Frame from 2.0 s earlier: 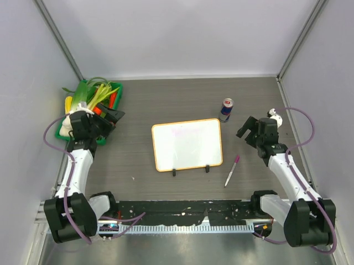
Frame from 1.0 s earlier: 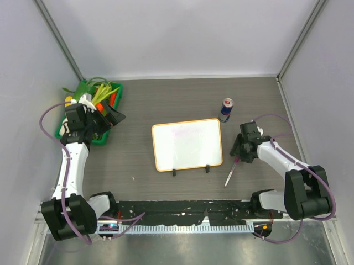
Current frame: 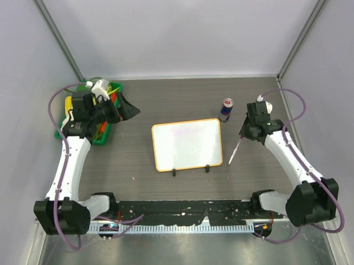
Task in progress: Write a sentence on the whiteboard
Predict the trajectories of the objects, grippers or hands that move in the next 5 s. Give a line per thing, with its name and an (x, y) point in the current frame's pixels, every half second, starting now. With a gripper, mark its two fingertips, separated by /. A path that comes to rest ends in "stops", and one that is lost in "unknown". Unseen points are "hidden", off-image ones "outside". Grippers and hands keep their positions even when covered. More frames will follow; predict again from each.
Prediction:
white marker with magenta cap: (236, 150) (231, 129) (227, 126) (227, 123) (217, 116) (191, 102) (171, 98) (171, 110) (172, 117) (172, 118) (173, 120)
robot's left gripper: (126, 114)/(140, 110) (180, 123)/(191, 127) (215, 137)/(223, 141) (221, 142)/(222, 142) (219, 135)/(219, 135) (179, 112)/(179, 112) (167, 118)/(167, 118) (167, 131)/(168, 131) (167, 135)/(167, 135) (166, 137)/(167, 137) (167, 138)/(167, 139)
robot's right gripper: (242, 134)/(245, 135) (240, 111)/(243, 112) (235, 110)/(237, 112) (235, 109)/(237, 111) (230, 106)/(245, 114) (218, 105)/(231, 110) (180, 113)/(190, 113) (167, 120)/(172, 117) (166, 120)/(168, 118) (165, 126)/(167, 124) (165, 127)/(166, 126)

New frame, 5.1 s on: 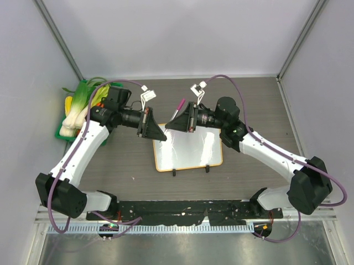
white marker with magenta cap: (173, 120) (177, 124) (198, 134) (215, 142) (221, 147) (213, 146) (207, 142) (205, 138) (203, 136) (203, 134) (205, 132)
robot's left gripper: (167, 138)/(167, 139) (165, 136)/(168, 140) (152, 146)/(163, 147) (144, 146)/(158, 143) (146, 151)/(160, 148) (145, 155)/(160, 152) (144, 153)/(159, 151) (153, 162)/(167, 162) (161, 166)/(169, 166) (166, 172)/(175, 173) (172, 174)/(179, 175)
robot's right gripper: (165, 127)/(166, 126) (168, 130)/(168, 130) (190, 139)/(191, 138) (209, 146)/(210, 145) (213, 150)/(215, 150) (207, 149)/(208, 148) (201, 146)/(203, 145) (200, 140)/(202, 140) (197, 139)/(199, 139) (198, 137)/(199, 137) (199, 136)/(201, 136)

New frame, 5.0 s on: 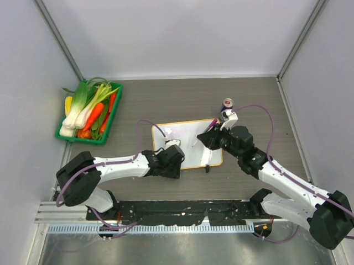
orange-framed whiteboard: (187, 145) (187, 146) (189, 151) (190, 154) stops
robot's left gripper: (171, 173)/(179, 175) (175, 175)/(176, 175) (176, 180)/(177, 180) (178, 186)/(180, 187) (170, 188)/(187, 189) (165, 164)/(183, 165) (141, 141)/(158, 138) (146, 161)/(156, 154) (150, 154)/(158, 149) stops

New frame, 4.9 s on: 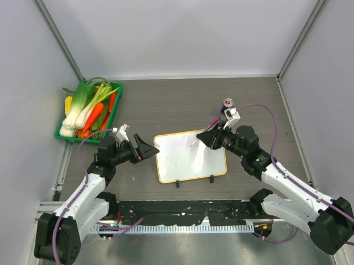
white marker with magenta cap: (204, 132) (204, 131) (203, 132) (202, 132) (202, 132) (201, 131) (200, 133) (195, 132) (189, 133) (187, 133) (185, 131)
robot's left gripper: (150, 155)/(158, 150) (151, 156)/(159, 150) (151, 157)/(159, 152) (152, 158)/(159, 152) (152, 158)/(159, 152) (152, 159)/(160, 153) (152, 159)/(160, 154) (155, 154)/(162, 152) (163, 156)/(165, 156) stops
robot's right gripper: (198, 135)/(200, 135) (197, 135)/(199, 135) (196, 135)/(197, 135) (196, 135)/(197, 135) (196, 135)/(197, 135) (195, 134)/(197, 134) (194, 135)/(196, 135) (189, 135)/(191, 135) (182, 136)/(184, 136) (180, 138)/(181, 137) (179, 132)/(181, 131)

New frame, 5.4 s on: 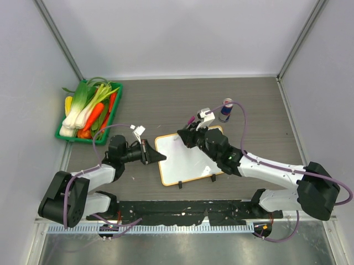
white marker with magenta cap: (184, 128) (185, 130) (185, 133) (185, 136) (186, 133) (186, 130) (185, 129) (186, 129) (187, 131) (186, 133) (188, 134)
robot's right gripper: (179, 131)/(181, 131) (180, 132)/(182, 131) (180, 135)/(182, 135) (180, 139)/(182, 138) (180, 137)/(182, 137) (180, 133)/(182, 132) (179, 131)/(181, 130) (181, 131)/(184, 130) (183, 132)/(185, 132) (180, 135)/(182, 134) (184, 137)/(186, 136)

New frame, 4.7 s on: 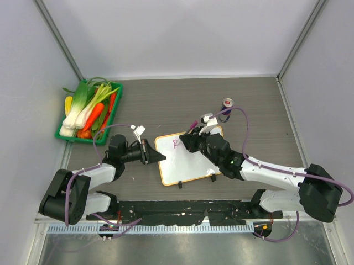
white marker with magenta cap: (187, 133) (190, 135) (192, 133) (192, 132) (191, 132) (190, 132) (191, 135) (191, 132) (191, 127) stops
robot's right gripper: (182, 136)/(184, 135) (185, 138)/(187, 137) (188, 135)/(190, 134) (187, 133)/(189, 133) (185, 133)/(188, 132) (185, 134)/(187, 134) (186, 138)/(188, 137) (186, 133)/(188, 133) (184, 130)/(187, 129) (185, 129)/(187, 129) (189, 129)/(191, 128)

